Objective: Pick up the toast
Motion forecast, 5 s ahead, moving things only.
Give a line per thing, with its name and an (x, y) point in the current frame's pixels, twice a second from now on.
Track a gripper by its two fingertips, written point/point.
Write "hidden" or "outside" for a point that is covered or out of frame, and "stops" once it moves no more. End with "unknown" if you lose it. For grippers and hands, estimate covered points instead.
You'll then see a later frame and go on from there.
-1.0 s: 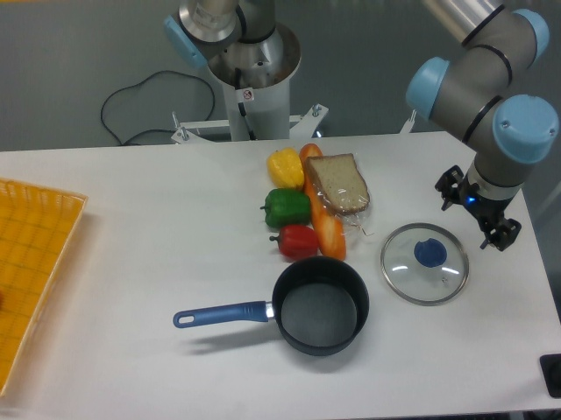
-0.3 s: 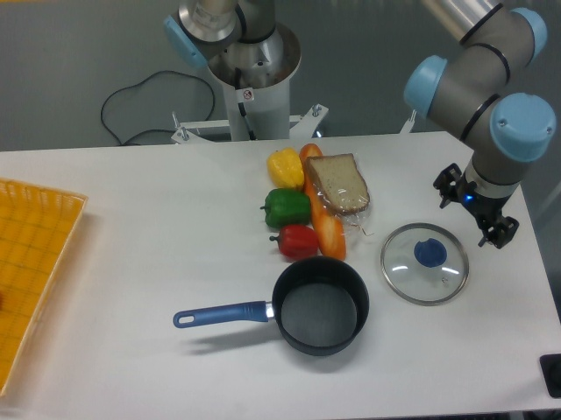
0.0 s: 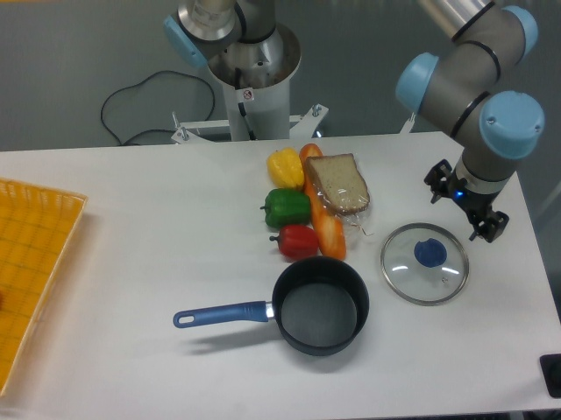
gripper: (473, 236)/(438, 201) (459, 227)/(423, 196) (437, 223)/(401, 194) (418, 226)/(380, 201) (405, 235)/(366, 212) (391, 237)/(353, 216) (382, 238)/(346, 218) (380, 241)/(344, 223) (376, 244)/(343, 227) (372, 243)/(341, 227) (368, 243)/(343, 229)

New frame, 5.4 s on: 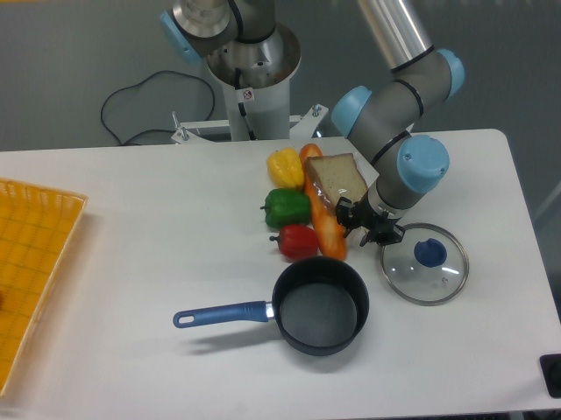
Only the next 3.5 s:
slice of toast in plastic wrap: (338, 183) (337, 181) (346, 186) (352, 195) (344, 201) (337, 205) (344, 200) (348, 197)
gripper: (365, 241)/(349, 232) (359, 238)/(356, 236) (367, 241)/(367, 241) (373, 247)/(373, 247) (366, 231)/(366, 231) (359, 221)/(359, 221) (364, 207)/(364, 207) (377, 189)/(377, 189)

